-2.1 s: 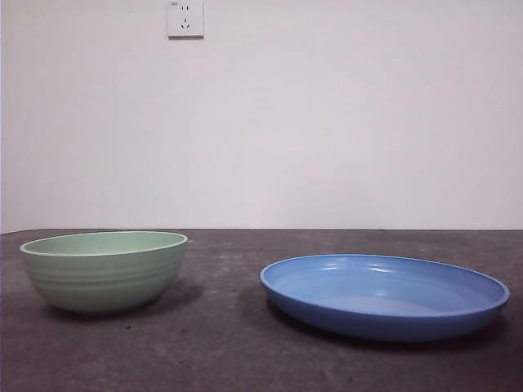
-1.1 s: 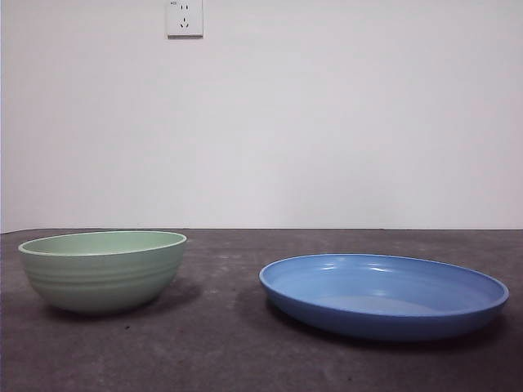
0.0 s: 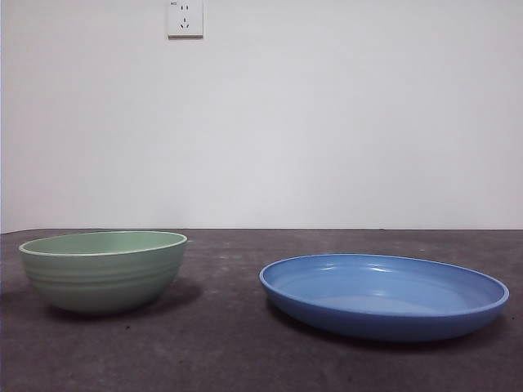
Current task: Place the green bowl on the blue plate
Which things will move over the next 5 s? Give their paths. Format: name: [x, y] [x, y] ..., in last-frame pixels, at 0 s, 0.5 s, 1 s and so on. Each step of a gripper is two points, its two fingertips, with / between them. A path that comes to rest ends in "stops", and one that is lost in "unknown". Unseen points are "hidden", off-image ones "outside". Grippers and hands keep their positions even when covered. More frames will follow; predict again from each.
green bowl: [103, 271] [103, 271] [103, 271] [103, 271] [103, 271] [103, 271] [103, 271] [103, 271] [103, 271] [104, 269] [113, 246]
left gripper: outside outside outside outside outside [60, 31]/[126, 2] [31, 138]/[108, 102] [17, 236]/[101, 208] [24, 279]/[104, 256] [46, 269]/[76, 260] [56, 238]/[69, 234]

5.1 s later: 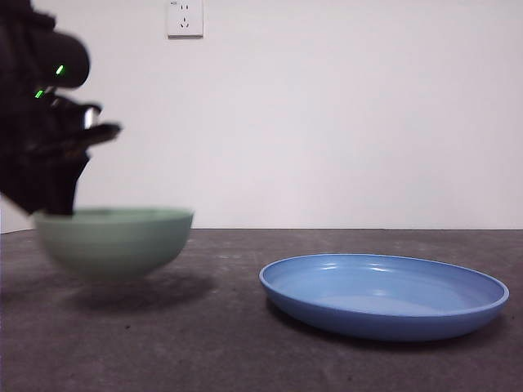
green bowl: [114, 243] [237, 165] [355, 233] [374, 259] [377, 268] stops
left gripper: [57, 234]/[68, 230] [181, 166]/[190, 162] [287, 230]/[297, 227] [302, 257]/[315, 253] [271, 252]/[348, 235] [217, 91]/[295, 40] outside outside outside outside outside
right gripper: outside outside outside outside outside outside outside outside outside [466, 29]/[521, 66] [459, 145]/[521, 181]

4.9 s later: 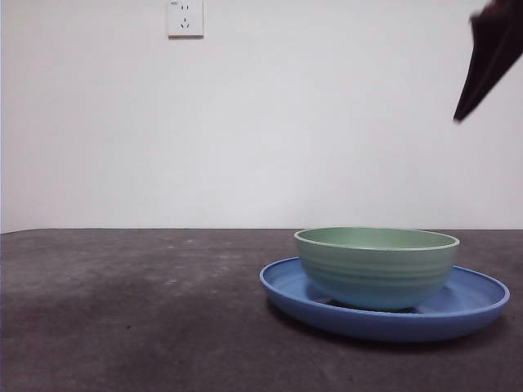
green bowl: [377, 268] [377, 268] [377, 268] [374, 263] [323, 238] [239, 235] [212, 270] stops
blue plate: [384, 297] [384, 297] [384, 297] [382, 292] [328, 267] [239, 266] [211, 304] stops
right gripper: [457, 121]/[521, 159] [466, 235]/[514, 264] [448, 267]/[471, 282] [452, 281]/[463, 286] [406, 257]/[415, 258] [328, 256]/[337, 256] [309, 254]/[329, 262] [339, 122]/[392, 154] [387, 7]/[463, 54] outside outside

